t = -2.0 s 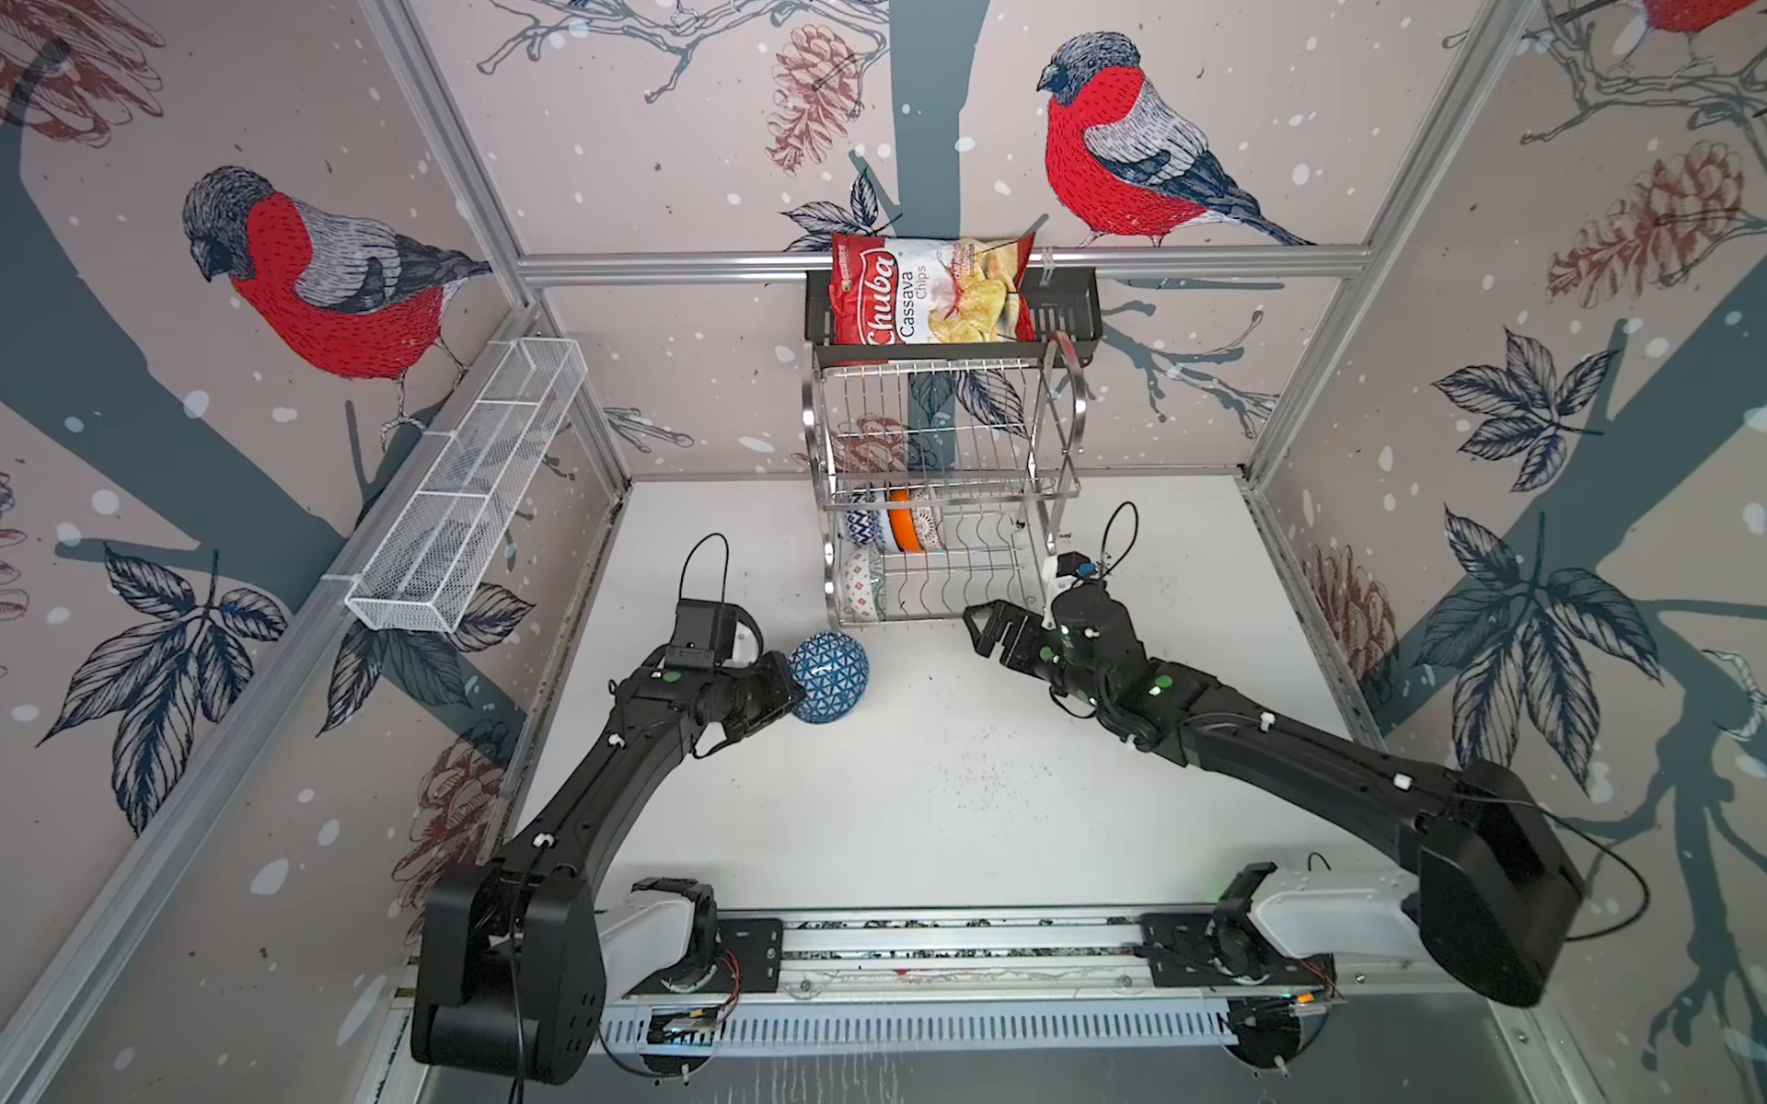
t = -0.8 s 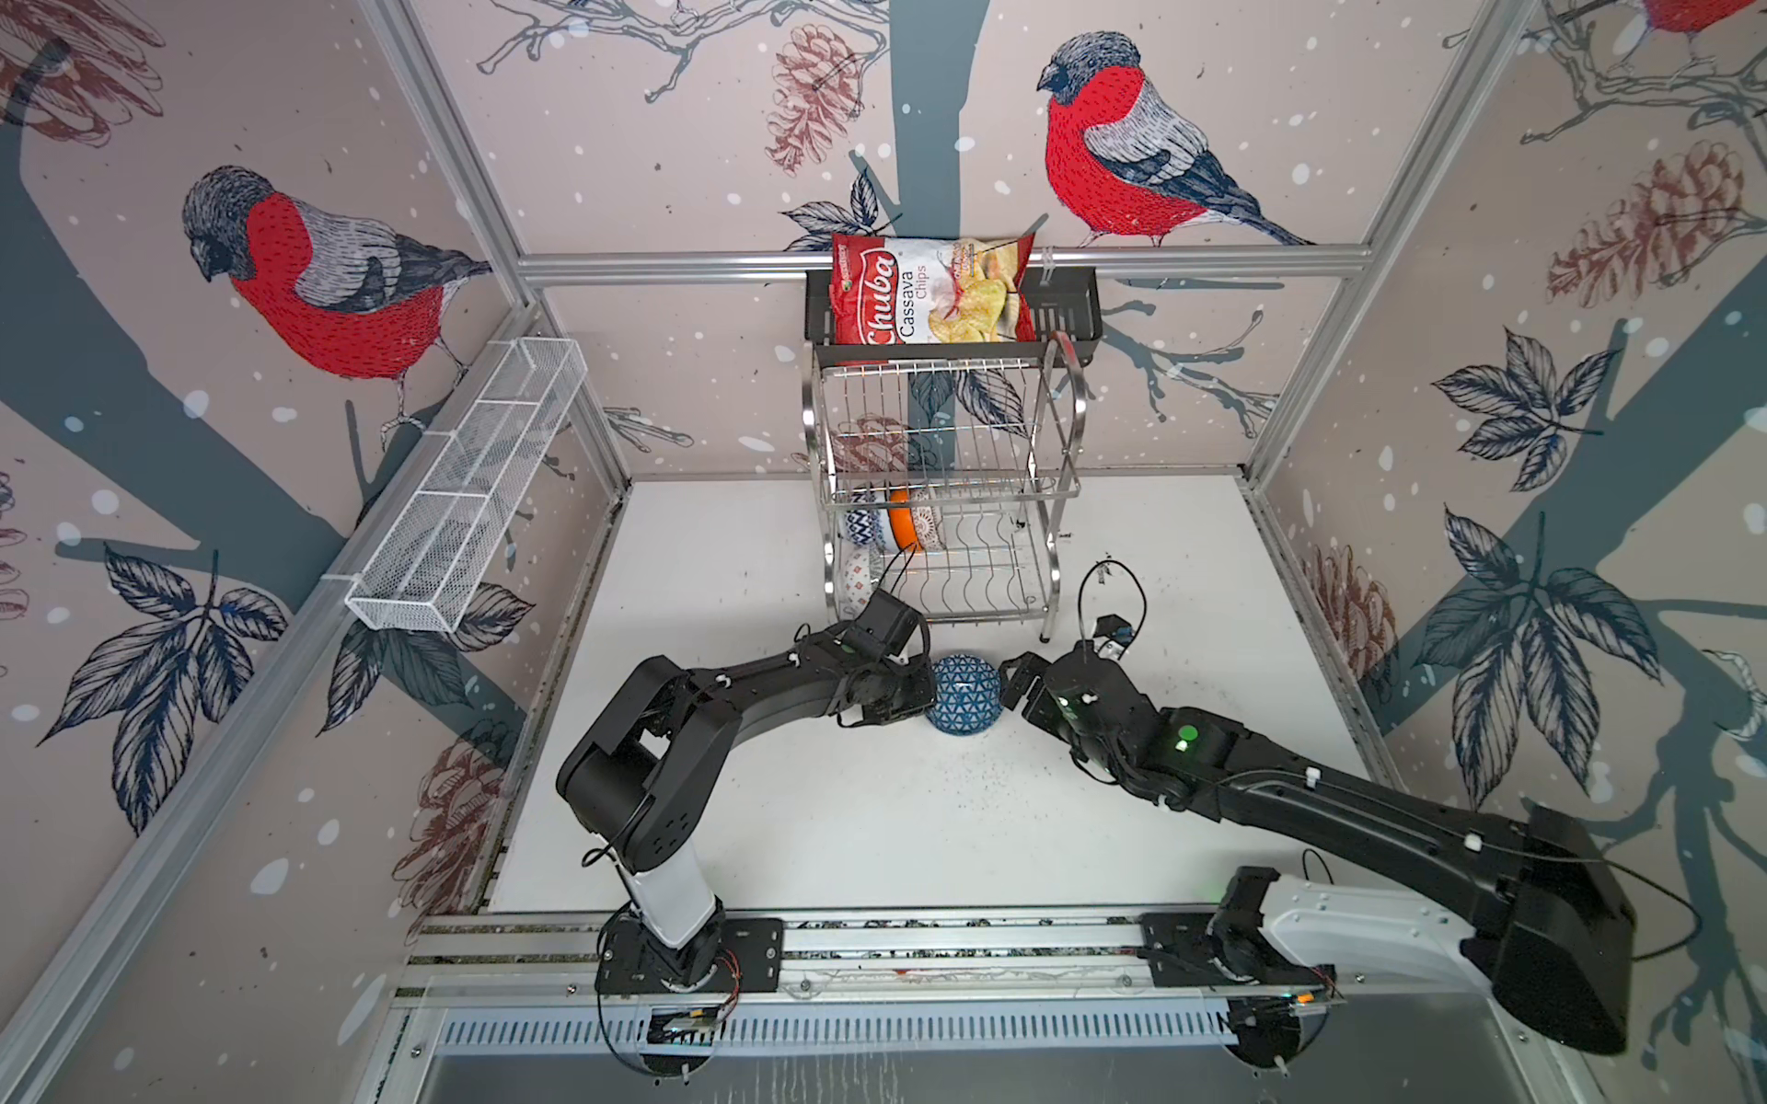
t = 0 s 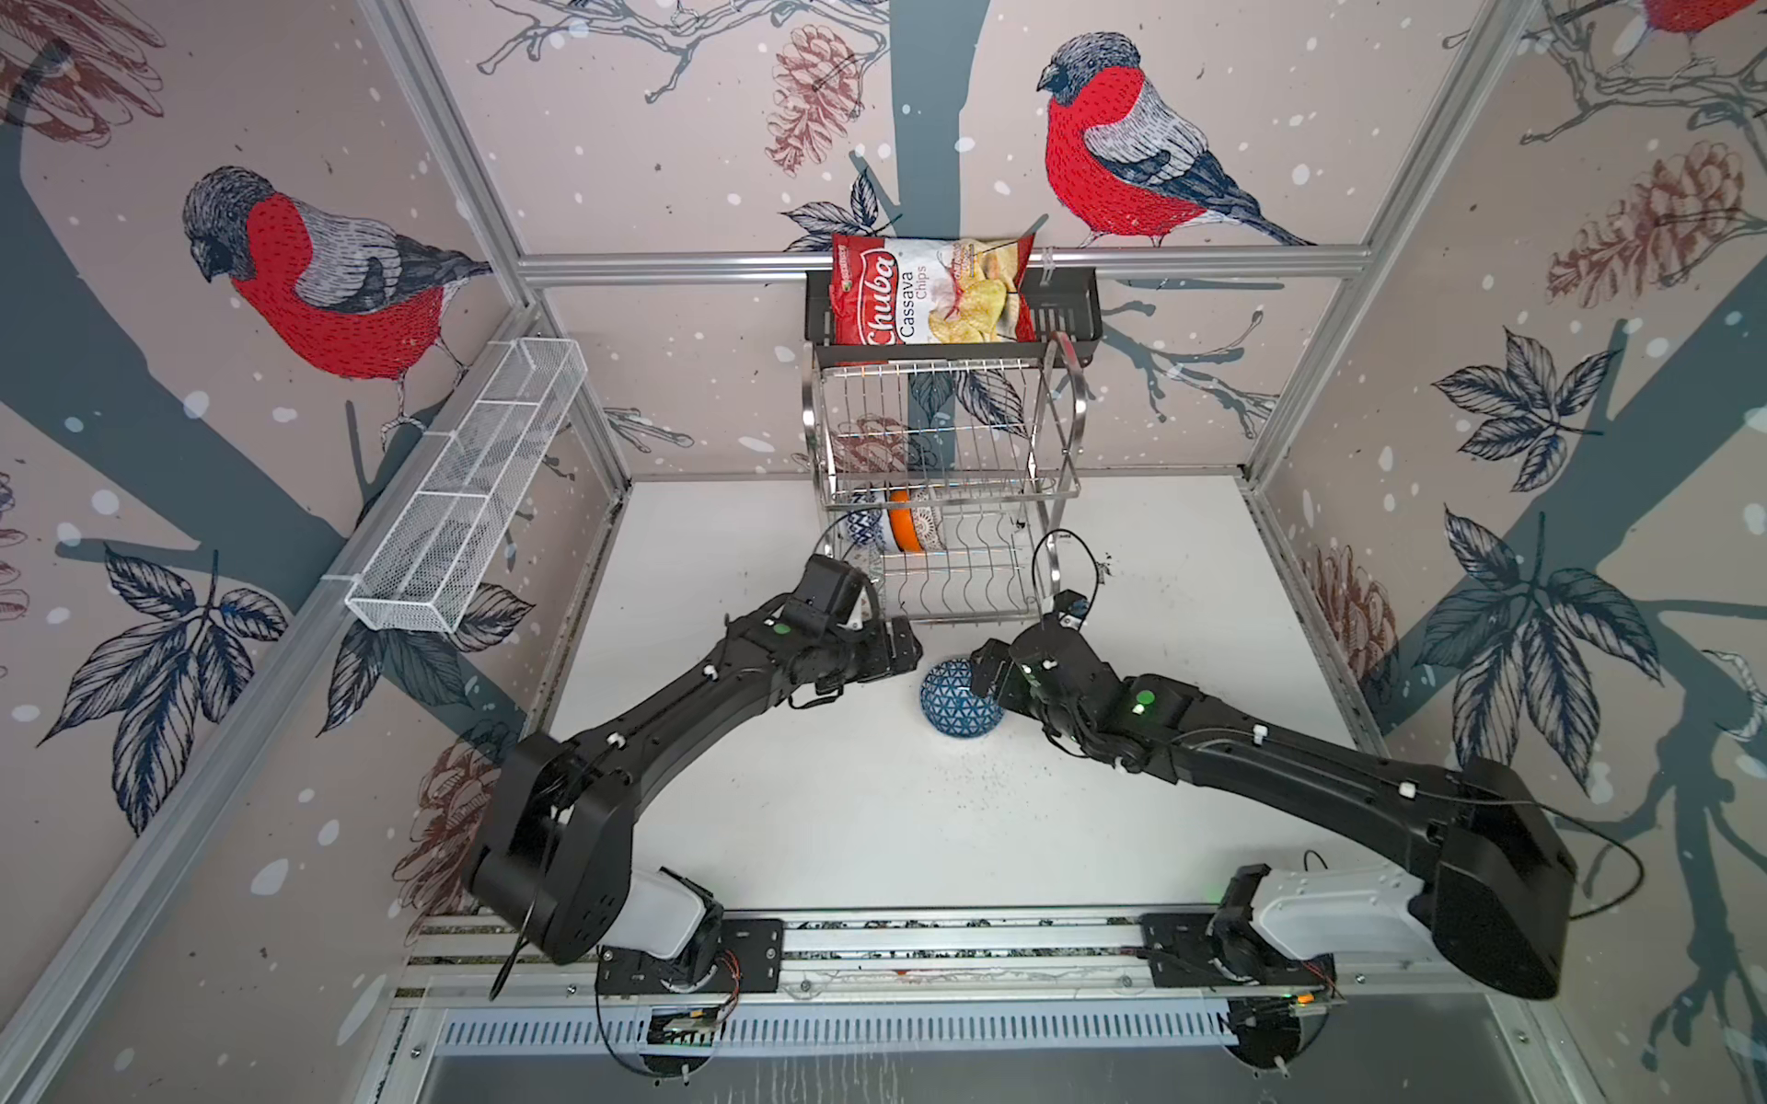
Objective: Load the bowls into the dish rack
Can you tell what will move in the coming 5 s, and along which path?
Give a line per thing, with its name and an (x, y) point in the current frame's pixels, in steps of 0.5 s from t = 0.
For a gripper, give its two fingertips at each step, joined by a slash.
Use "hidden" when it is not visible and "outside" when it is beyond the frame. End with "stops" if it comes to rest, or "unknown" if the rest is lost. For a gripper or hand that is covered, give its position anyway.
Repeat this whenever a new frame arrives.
blue patterned bowl: (961, 696) (958, 696) hidden hidden (966, 646) (947, 604) (931, 588) (917, 581) stops
robot's left gripper: (860, 669)/(921, 652) (773, 731)/(832, 702) (774, 740)/(831, 707) (785, 731)/(840, 697) (808, 693)/(853, 654) (832, 653)/(871, 616) stops
robot's right gripper: (973, 657)/(1034, 680) (895, 689)/(959, 690) (908, 712)/(934, 709) (924, 695)/(929, 695) (934, 644)/(938, 644) (928, 592)/(930, 592) (918, 571)/(920, 572) (909, 557)/(911, 559) stops

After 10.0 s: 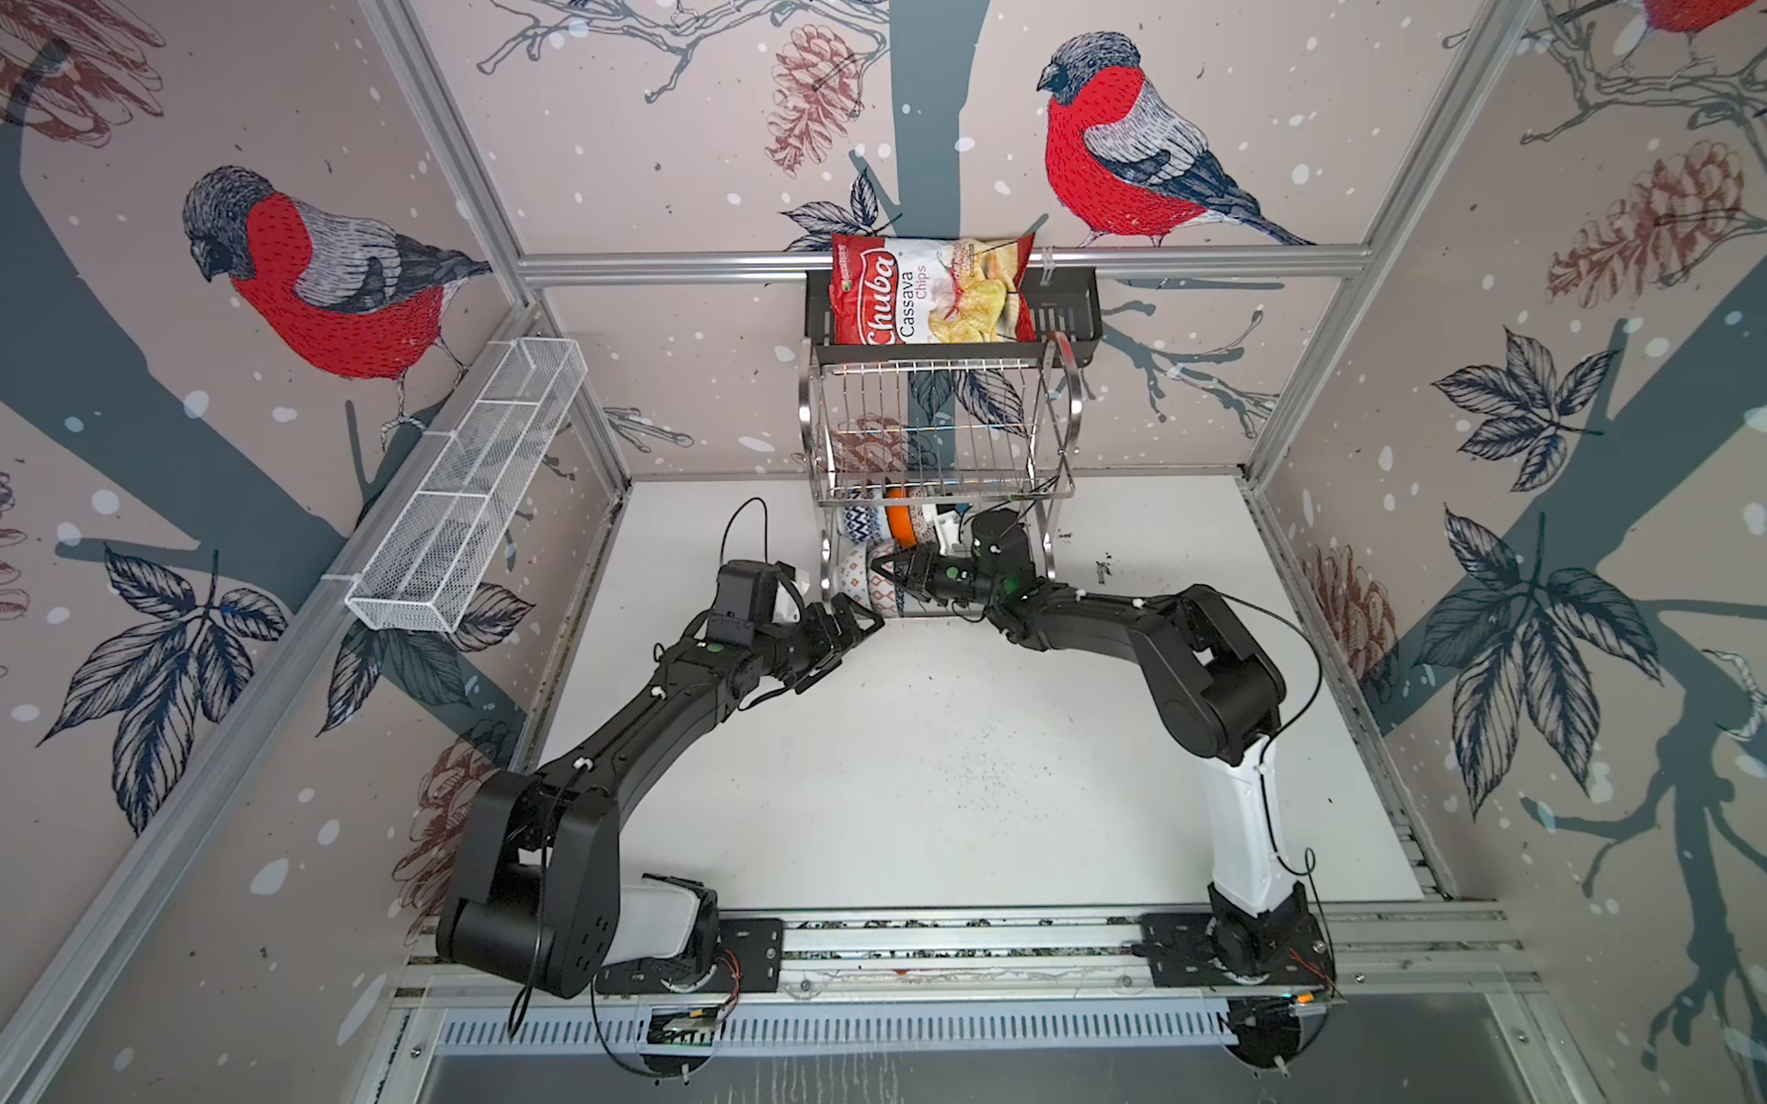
robot's left gripper: (842, 657)/(882, 621) (842, 657)/(882, 622) (842, 658)/(882, 622) (841, 660)/(881, 625) (832, 657)/(873, 622) (819, 647)/(860, 613) (801, 652)/(842, 616) (780, 630)/(820, 594) (724, 626)/(758, 584) (652, 629)/(707, 595) (642, 647)/(706, 626)
robot's right gripper: (872, 565)/(876, 568) (872, 564)/(878, 569) (878, 565)/(886, 572) (890, 575)/(900, 584) (903, 581)/(915, 592) (917, 577)/(936, 594) (940, 579)/(968, 602) (966, 586)/(998, 610) (1030, 577)/(1067, 604) (1182, 580)/(1247, 613) (1195, 611)/(1262, 643)

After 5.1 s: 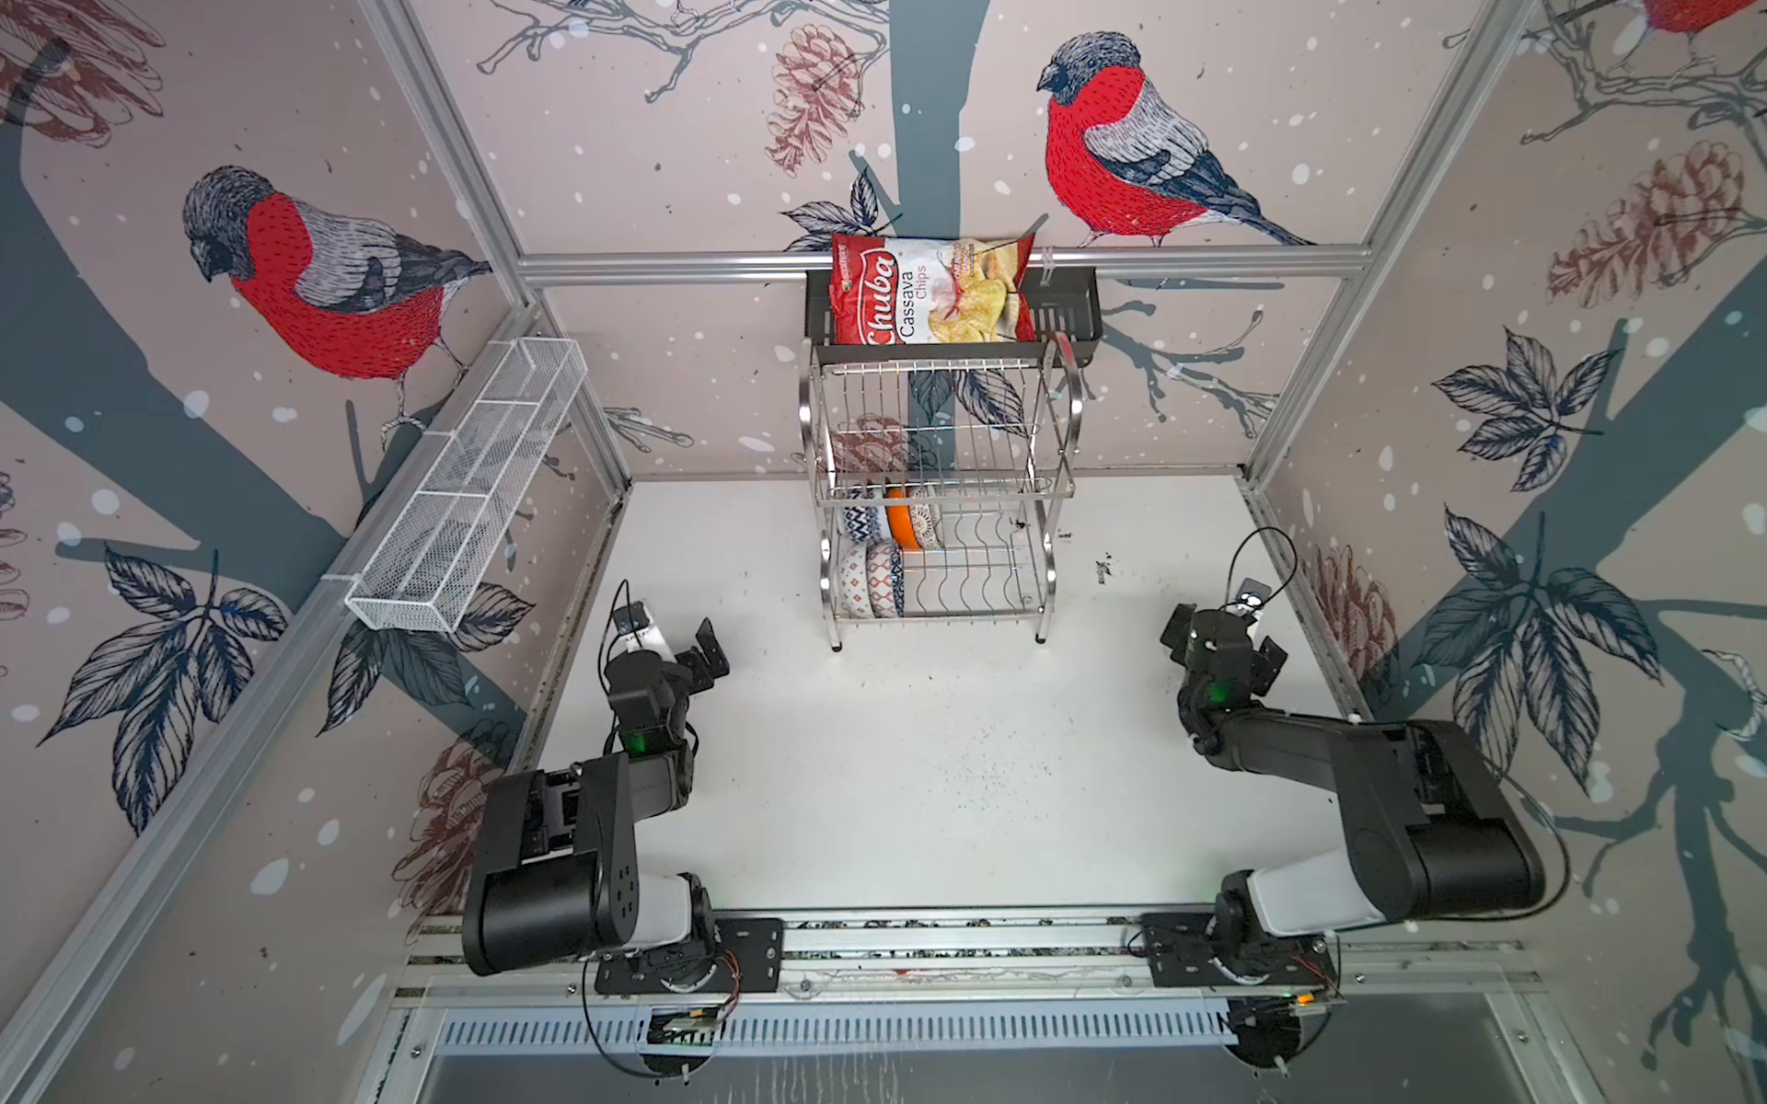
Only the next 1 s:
robot's left gripper: (644, 645)/(708, 624) (672, 633)/(738, 626) (675, 621)/(742, 616)

